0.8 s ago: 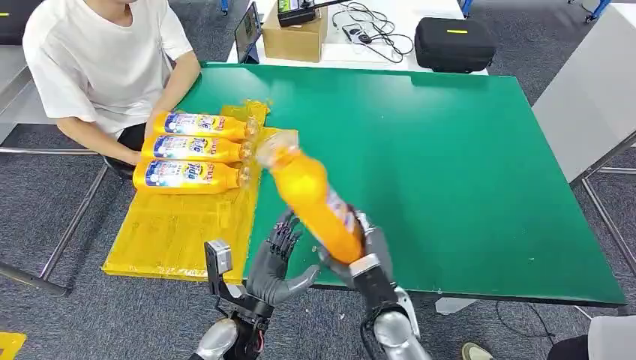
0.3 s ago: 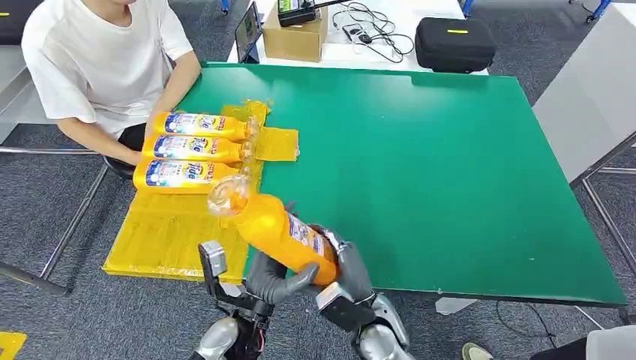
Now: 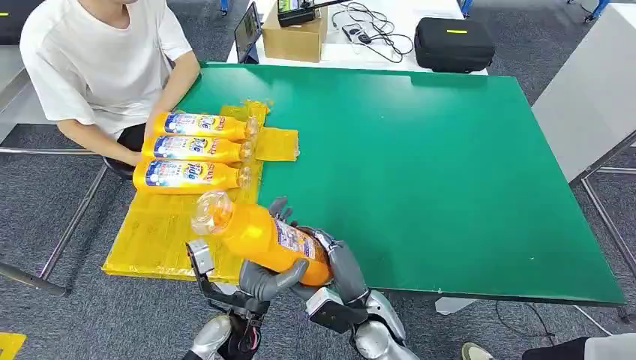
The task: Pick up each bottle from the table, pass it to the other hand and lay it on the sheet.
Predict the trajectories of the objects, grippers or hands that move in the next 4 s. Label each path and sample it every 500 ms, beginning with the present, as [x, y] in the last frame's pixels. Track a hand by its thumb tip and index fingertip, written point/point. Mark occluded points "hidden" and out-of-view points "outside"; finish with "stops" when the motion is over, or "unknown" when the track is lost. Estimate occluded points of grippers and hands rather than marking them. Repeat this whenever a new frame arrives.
orange detergent bottle: [265, 241] [262, 242] [266, 239] [269, 237] [260, 232] [232, 223] [211, 215] [218, 211] [226, 211]
left robot hand: [305, 263]/[284, 199] [296, 266]/[286, 213] [291, 263]/[274, 215] [286, 261]/[262, 217] [271, 255]/[246, 214] [240, 242]/[224, 203] [216, 232]/[209, 194] [223, 224]/[219, 187] [237, 220]/[236, 185]
right robot hand: [293, 284]/[296, 226] [287, 293]/[289, 226] [305, 303]/[309, 231] [322, 312]/[330, 236] [334, 315]/[342, 237] [337, 310]/[341, 233] [341, 304]/[342, 230] [344, 297]/[346, 230] [342, 296]/[343, 230]
human hand of the seated person on the left: [153, 156]/[159, 165] [153, 156]/[159, 165] [153, 156]/[159, 165] [154, 156]/[160, 165] [154, 155]/[160, 165] [153, 154]/[159, 163] [150, 149]/[156, 159] [158, 87]/[166, 90] [202, 50]/[210, 40]
human hand with red bracelet: outside outside outside outside [584, 204]/[562, 222] [560, 209]/[539, 220] [548, 207]/[526, 213] [597, 166]/[575, 180] outside

